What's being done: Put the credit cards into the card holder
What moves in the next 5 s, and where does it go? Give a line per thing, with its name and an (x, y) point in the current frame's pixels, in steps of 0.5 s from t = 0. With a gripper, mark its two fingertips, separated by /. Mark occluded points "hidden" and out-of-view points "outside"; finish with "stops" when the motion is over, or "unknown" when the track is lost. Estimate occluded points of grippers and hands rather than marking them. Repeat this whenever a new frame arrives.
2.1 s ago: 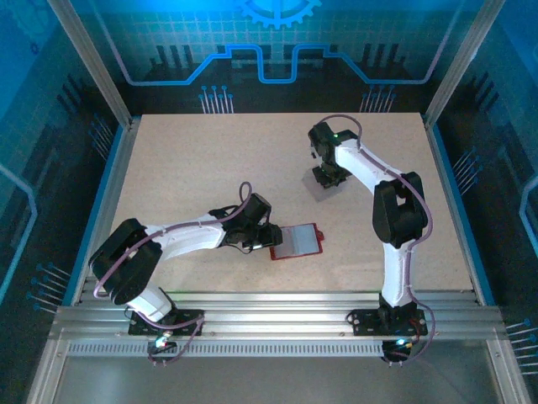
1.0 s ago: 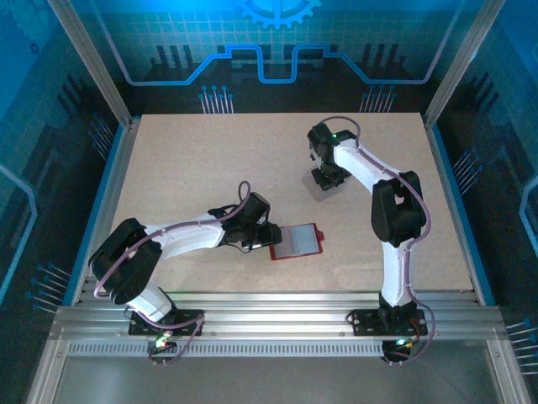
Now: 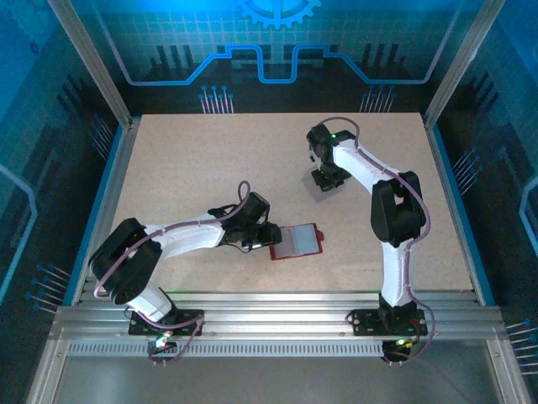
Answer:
robot's right gripper: (329, 188)/(332, 187) (331, 187)/(332, 187) (332, 185)/(332, 185) (332, 180)/(333, 179) (329, 173)/(330, 173) (319, 227)/(319, 226) (306, 246)/(307, 246) (304, 249)/(304, 248) (300, 250)/(301, 250) (295, 252)/(302, 251) (293, 248)/(300, 246)

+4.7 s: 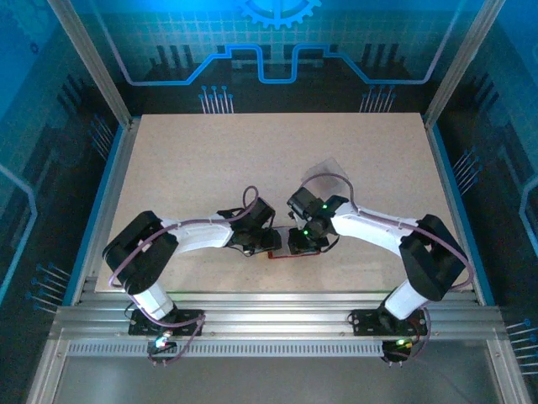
white credit card: (295, 238) (295, 236) (295, 235) (296, 230) (299, 225) (298, 225) (295, 228) (293, 229) stops
robot's right gripper: (294, 251)/(301, 250) (293, 246)/(300, 245) (295, 242)/(299, 242) (296, 237)/(297, 237) (303, 230)/(304, 230) (299, 231)/(300, 231) (296, 232)/(296, 232) (297, 233)/(297, 233) (296, 233)/(297, 233) (295, 233)/(295, 233) (295, 237)/(295, 237)

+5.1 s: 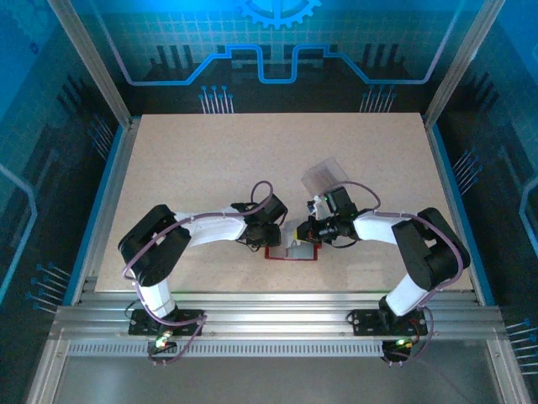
white credit card: (292, 233) (291, 234) (291, 236) (290, 238) (289, 240) (289, 242) (289, 242) (287, 242) stops
robot's right gripper: (295, 237)/(295, 237) (295, 237)/(296, 238) (294, 237)/(294, 237) (294, 241)/(294, 241) (293, 245)/(293, 245) (294, 247)/(294, 247) (294, 247)/(294, 247) (293, 247)/(293, 247) (287, 248)/(288, 248) (285, 248)/(292, 250) (289, 247)/(297, 250)

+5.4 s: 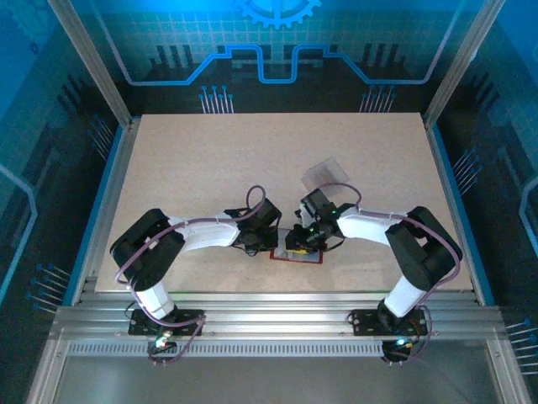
robot's left gripper: (270, 246)/(271, 246) (266, 246)/(267, 245) (266, 245)/(266, 245) (266, 245)/(266, 245) (266, 245)/(266, 245) (266, 246)/(267, 246) (266, 246)/(267, 246) (267, 246)/(267, 246) (263, 248)/(265, 247) (250, 245)/(259, 242) (250, 248)/(262, 244)
robot's right gripper: (287, 249)/(294, 250) (282, 243)/(290, 244) (288, 234)/(299, 234) (297, 226)/(303, 224) (300, 229)/(307, 227) (301, 228)/(302, 228) (295, 223)/(295, 223) (275, 227)/(281, 226) (269, 223)/(279, 222) (295, 195)/(305, 194) (316, 179)/(324, 176)

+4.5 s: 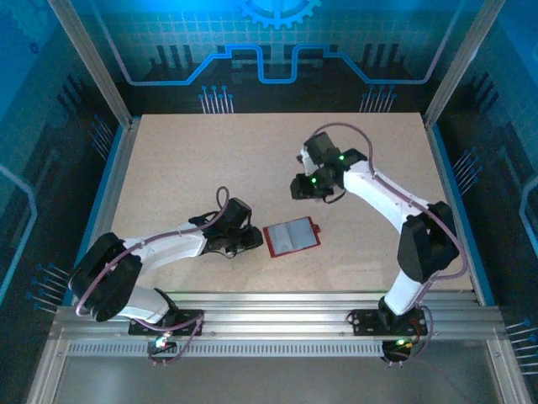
red credit card: hidden hidden hidden hidden hidden hidden (322, 174) (319, 175) (312, 192) (305, 211) (294, 224)
robot's left gripper: (250, 245)/(259, 242) (250, 248)/(262, 244) (252, 248)/(263, 245) (253, 248)/(264, 245) (253, 248)/(264, 245) (253, 248)/(264, 245) (253, 250)/(264, 246) (250, 248)/(262, 244) (266, 244)/(277, 242) stops
robot's right gripper: (295, 196)/(305, 195) (315, 179)/(324, 176) (320, 175)/(327, 173) (318, 179)/(324, 176) (320, 176)/(324, 174) (321, 176)/(323, 175) (323, 173)/(323, 173) (318, 161)/(319, 161) (315, 192)/(315, 192) (306, 210)/(307, 210) (297, 223)/(298, 223)

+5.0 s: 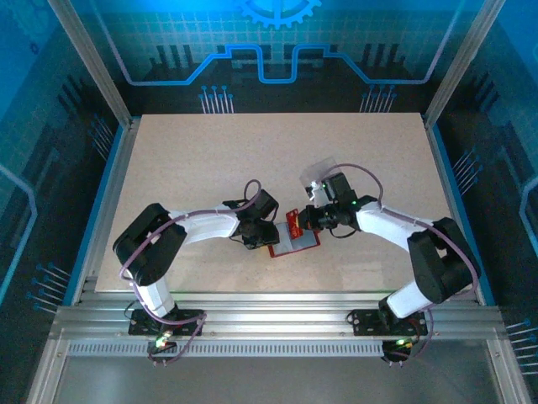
red credit card: (294, 224) (293, 224) (293, 224) (292, 227) (292, 232) (294, 236) (296, 242) (298, 245) (299, 248) (295, 244) (290, 240)
robot's right gripper: (297, 223)/(298, 223) (295, 223)/(295, 224) (296, 223)/(296, 223) (295, 227)/(295, 227) (297, 230)/(297, 230) (299, 237)/(299, 237) (301, 241)/(301, 241) (302, 244)/(303, 245) (304, 248)/(305, 249) (302, 242)/(302, 243) (297, 234)/(297, 234)

